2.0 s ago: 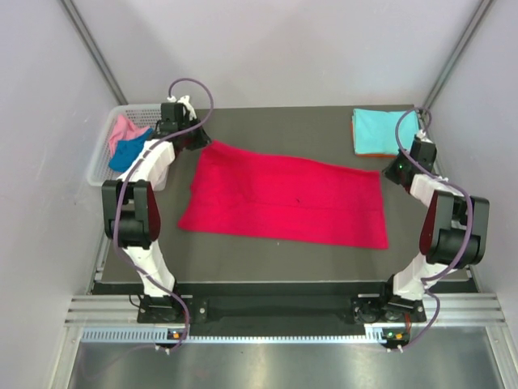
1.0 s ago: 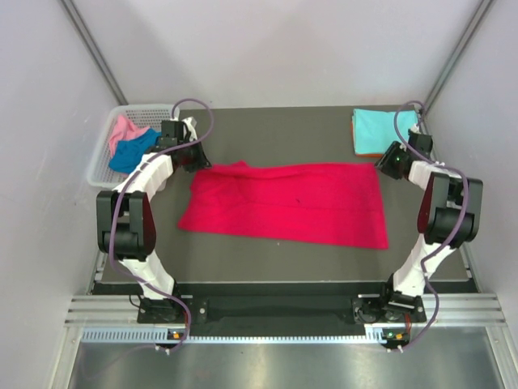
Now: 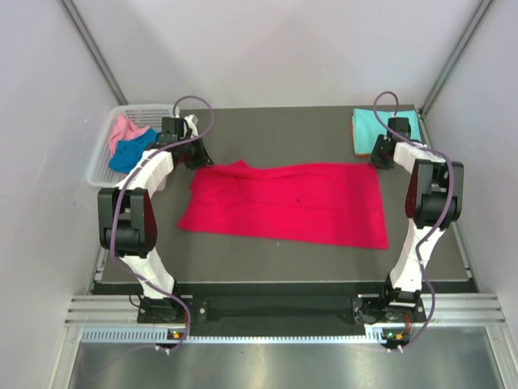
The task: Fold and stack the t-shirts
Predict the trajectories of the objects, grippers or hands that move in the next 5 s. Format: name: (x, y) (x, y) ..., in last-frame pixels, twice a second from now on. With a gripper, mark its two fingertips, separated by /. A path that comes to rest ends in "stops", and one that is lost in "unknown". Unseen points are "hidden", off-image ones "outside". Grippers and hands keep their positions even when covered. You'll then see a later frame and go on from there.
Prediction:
robot's left gripper: (213, 164)/(213, 164) (214, 164)/(214, 164) (214, 161)/(214, 161) (212, 166)/(212, 166) (206, 170)/(206, 170) (206, 180)/(206, 180) (206, 186)/(206, 186) (204, 194)/(206, 193) (206, 187)/(212, 186) (206, 199)/(214, 197) (208, 199)/(214, 197)
robot's right gripper: (370, 164)/(376, 166) (370, 164)/(375, 165) (371, 164)/(373, 164) (376, 168)/(376, 168) (383, 173)/(383, 173) (384, 186)/(384, 186) (384, 194)/(384, 194) (380, 204)/(386, 207) (377, 200)/(382, 204) (375, 205)/(381, 209) (375, 206)/(381, 209)

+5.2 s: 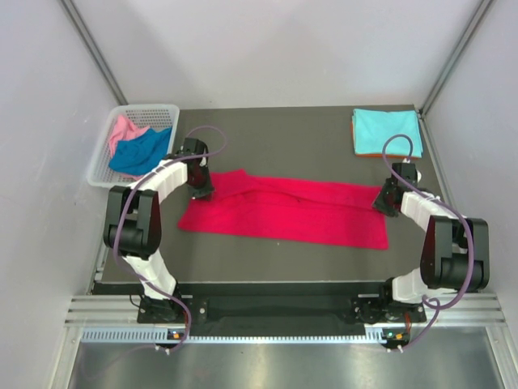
robot's left gripper: (210, 200)/(210, 200) (204, 193)/(204, 193) (201, 196)/(201, 196) (200, 199)/(200, 199) (197, 198)/(197, 198) (194, 197)/(200, 196) (195, 181)/(202, 178) (198, 188)/(206, 185) (195, 195)/(204, 192) (202, 195)/(208, 192) (191, 191)/(199, 187)
robot's right gripper: (376, 207)/(380, 210) (379, 209)/(379, 209) (381, 208)/(381, 208) (381, 208)/(381, 208) (382, 208)/(382, 208) (379, 210)/(383, 212) (342, 183)/(349, 185) (299, 179)/(308, 180) (266, 168)/(275, 168) (248, 177)/(256, 177) (240, 175)/(248, 174)

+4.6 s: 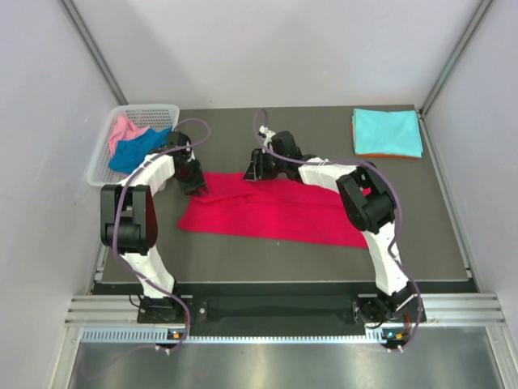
robot's left gripper: (201, 194)/(208, 192) (187, 190)/(195, 186) (193, 188)/(198, 185) (198, 195)/(204, 191) (196, 198)/(203, 192) (194, 193)/(201, 188) (199, 194)/(206, 189) (201, 201)/(208, 196) (201, 201)/(209, 196) (208, 201)/(211, 199) (207, 201)/(207, 201)
robot's right gripper: (244, 178)/(251, 178) (238, 174)/(246, 172) (241, 174)/(241, 174) (242, 174)/(242, 174) (242, 180)/(242, 180) (245, 183)/(245, 183) (243, 188)/(243, 188) (244, 190)/(244, 190) (248, 188)/(248, 188) (253, 184)/(253, 184) (251, 182)/(255, 182)

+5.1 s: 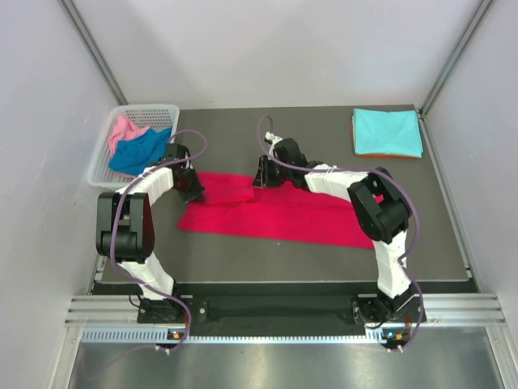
robot's left gripper: (206, 200)/(206, 200) (203, 199)/(203, 199) (204, 201)/(204, 201) (204, 203)/(204, 203) (202, 207)/(208, 206) (212, 172)/(217, 170) (200, 178)/(203, 176) (203, 163)/(208, 161) (213, 196)/(217, 194) (205, 196)/(210, 194) (194, 198)/(201, 195)
robot's right gripper: (254, 184)/(258, 183) (281, 186)/(285, 186) (302, 199)/(306, 199) (305, 201)/(308, 201) (307, 201)/(311, 201) (288, 182)/(290, 182) (294, 189)/(297, 189) (283, 182)/(289, 183) (244, 192)/(254, 190) (244, 194)/(251, 193) (253, 202)/(253, 202)

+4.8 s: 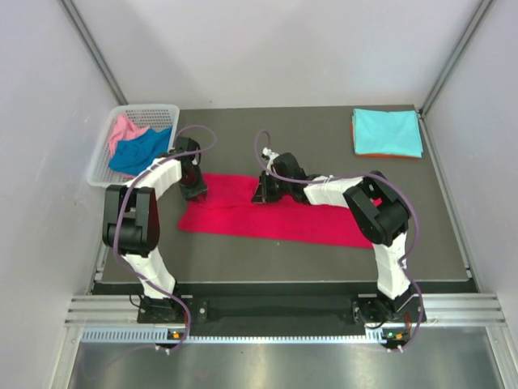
robot's left gripper: (199, 201)/(204, 198) (198, 193)/(205, 190) (203, 202)/(204, 202) (198, 209)/(198, 209) (191, 197)/(196, 195) (203, 213)/(209, 210) (202, 209)/(208, 206) (203, 202)/(203, 202) (205, 203)/(205, 203) (203, 212)/(203, 212) (199, 176)/(203, 174)
robot's right gripper: (252, 201)/(252, 201) (253, 202)/(253, 202) (254, 204)/(254, 204) (254, 206)/(254, 206) (254, 206)/(255, 206) (254, 206)/(255, 206) (254, 206)/(255, 206) (255, 206)/(255, 206) (255, 205)/(255, 205) (254, 208)/(255, 208) (263, 208)/(265, 207)

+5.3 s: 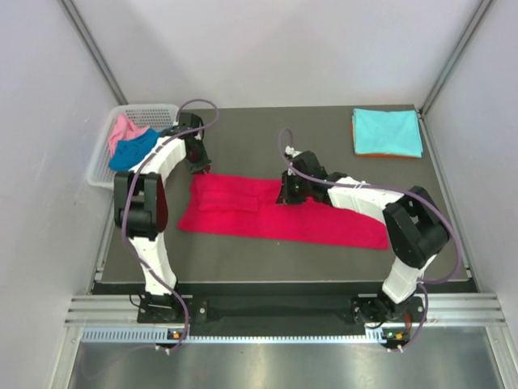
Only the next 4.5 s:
robot's left gripper: (205, 173)/(207, 172) (200, 178)/(202, 177) (199, 178)/(201, 177) (199, 178)/(202, 177) (197, 178)/(200, 177) (198, 174)/(201, 173) (196, 168)/(200, 166) (218, 169)/(224, 168) (178, 207)/(186, 201) (184, 229)/(188, 225)
robot's right gripper: (278, 201)/(278, 201) (339, 207)/(339, 207) (358, 208)/(358, 208) (365, 202)/(365, 202) (376, 194)/(376, 194) (376, 193)/(377, 193) (378, 182)/(385, 186) (357, 198)/(370, 205) (334, 207)/(347, 212) (327, 206)/(340, 211)

